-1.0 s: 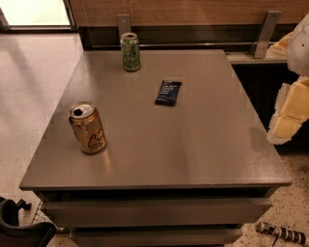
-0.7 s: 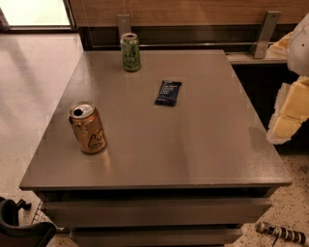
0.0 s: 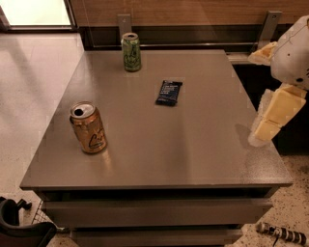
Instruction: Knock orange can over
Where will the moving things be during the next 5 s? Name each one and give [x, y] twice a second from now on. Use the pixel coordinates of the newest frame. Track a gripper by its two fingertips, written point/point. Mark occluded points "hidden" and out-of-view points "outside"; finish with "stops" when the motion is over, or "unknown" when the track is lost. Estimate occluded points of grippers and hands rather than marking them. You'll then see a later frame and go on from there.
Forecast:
robot gripper: [254, 142]/[250, 58] [223, 144]/[219, 66] [192, 145]/[191, 73] [169, 146]/[178, 79] [155, 144]/[170, 80] [136, 146]/[156, 81] [116, 148]/[141, 82] [98, 152]/[125, 86] [84, 159]/[113, 93] [78, 148]/[101, 100] [77, 136]/[91, 109]

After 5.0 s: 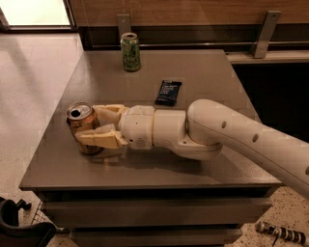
orange soda can: [85, 129] [84, 130] [85, 129] [92, 121] [96, 114] [97, 118] [98, 122] [99, 127] [98, 134] stops
robot gripper: [77, 136]/[91, 109] [75, 137]/[89, 111] [77, 136]/[90, 109] [83, 128]/[94, 103] [86, 122]/[94, 97] [88, 127]/[95, 103] [90, 133]/[97, 109] [91, 139]/[97, 116] [90, 147]/[96, 123] [90, 147]/[96, 123] [89, 152]/[97, 117]

